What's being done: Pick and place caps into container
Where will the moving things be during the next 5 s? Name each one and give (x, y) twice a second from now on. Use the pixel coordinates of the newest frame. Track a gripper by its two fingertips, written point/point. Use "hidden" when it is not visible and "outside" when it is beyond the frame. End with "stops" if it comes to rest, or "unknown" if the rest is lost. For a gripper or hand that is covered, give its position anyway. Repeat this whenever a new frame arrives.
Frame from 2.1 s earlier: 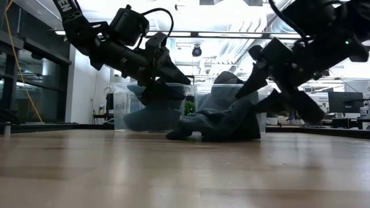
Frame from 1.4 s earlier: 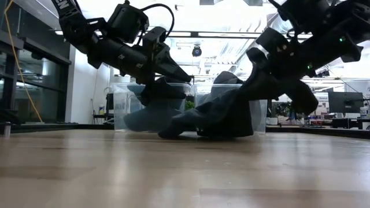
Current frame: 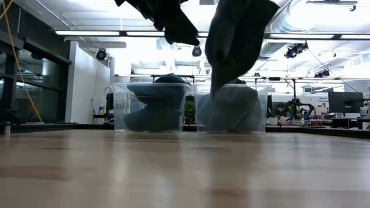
dark grey cap: (238, 36) (253, 8) hidden hidden hidden (240, 1) (243, 2) (247, 6) (248, 9) (245, 21) (252, 33)
robot's left gripper: (197, 45)/(196, 34) (205, 47)/(205, 38) (218, 24)/(215, 5) (227, 21)/outside (228, 23)/(224, 1) (231, 13)/outside (232, 9)/outside (233, 8)/outside (232, 3)/(232, 2) (233, 14)/(233, 14) (233, 30)/(233, 30)

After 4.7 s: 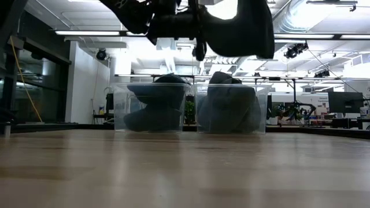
dark grey cap: (243, 29) (255, 35) (253, 38) (249, 40) (251, 38) (253, 36) (253, 38) (253, 40) (255, 40) (257, 45) (257, 48)
robot's left gripper: (233, 25)/(233, 25) (233, 31)/(233, 31) (232, 33)/(232, 33) (230, 36)/(231, 36) (231, 31)/(231, 31) (232, 28)/(232, 28) (232, 27)/(232, 27) (232, 27)/(232, 25) (231, 28)/(231, 25) (230, 33)/(230, 21) (215, 42)/(216, 22)
robot's right gripper: outside outside outside/(251, 3) (261, 17)/(250, 12) (256, 29)/(245, 23) (255, 32)/(247, 27) (252, 30)/(251, 30) (253, 30)/(252, 30) (252, 30)/(252, 30) (254, 27)/(254, 27) (254, 27)/(254, 27)

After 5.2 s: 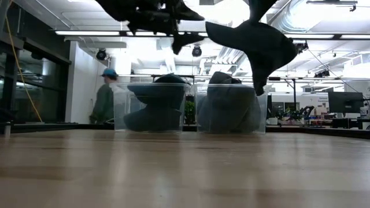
dark grey cap: (257, 49) (235, 47) (199, 35) (176, 40) (170, 62) (164, 75) (159, 81) stops
robot's left gripper: (204, 38)/(205, 19) (178, 40)/(179, 25) (150, 54)/(149, 40) (143, 59)/(142, 45) (143, 60)/(143, 47) stops
robot's right gripper: (254, 28)/(254, 28) (233, 29)/(233, 29) (200, 17)/(200, 17) (179, 24)/(179, 24) (167, 52)/(167, 52) (159, 66)/(159, 66) (157, 76)/(157, 76) (155, 75)/(156, 75) (160, 62)/(161, 62) (169, 67)/(169, 67) (159, 74)/(159, 74)

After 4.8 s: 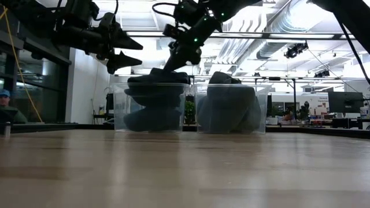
dark grey cap: (158, 79) (158, 81) (158, 84) (158, 83) (158, 83) (158, 83) (157, 83) (150, 83) stops
clear plastic container with dark caps: (150, 107) (150, 107) (150, 107) (150, 107) (150, 107) (150, 107) (149, 107) (142, 106) stops
robot's left gripper: (142, 63)/(144, 48) (142, 63)/(144, 48) (142, 62)/(144, 48) (142, 62)/(144, 48) (142, 62)/(144, 48) (142, 63)/(144, 48) (142, 62)/(143, 47) (142, 62)/(143, 47) (142, 62)/(143, 47) (142, 61)/(143, 46) (132, 50)/(131, 34)
robot's right gripper: (164, 72)/(164, 72) (158, 76)/(158, 76) (153, 77)/(153, 77) (169, 62)/(169, 62) (172, 65)/(172, 65) (172, 63)/(172, 63) (171, 80)/(171, 80) (159, 92)/(159, 92) (162, 75)/(162, 75) (172, 48)/(172, 48) (207, 20)/(207, 20)

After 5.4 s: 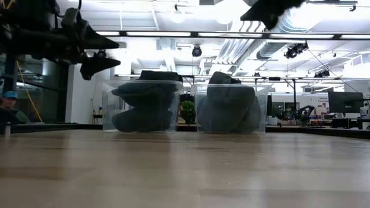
robot's left gripper: (121, 63)/(120, 46) (120, 59)/(115, 44) (118, 60)/(112, 45) (113, 56)/(107, 41) (111, 57)/(105, 42) (111, 60)/(104, 47) (107, 72)/(98, 60) (103, 82)/(92, 71) (105, 68)/(93, 56) (98, 44)/(78, 26) (96, 60)/(77, 43)
robot's right gripper: (238, 18)/(238, 18) (265, 30)/(265, 30) (271, 24)/(271, 24) (274, 20)/(274, 20) (283, 24)/(283, 24) (287, 45)/(287, 45) (290, 64)/(290, 64) stops

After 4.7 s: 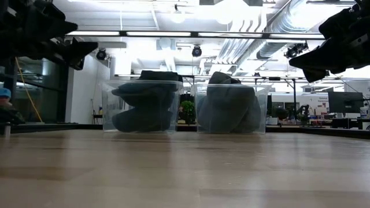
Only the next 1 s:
robot's left gripper: (98, 49)/(78, 31) (96, 62)/(77, 44) (96, 62)/(77, 45)

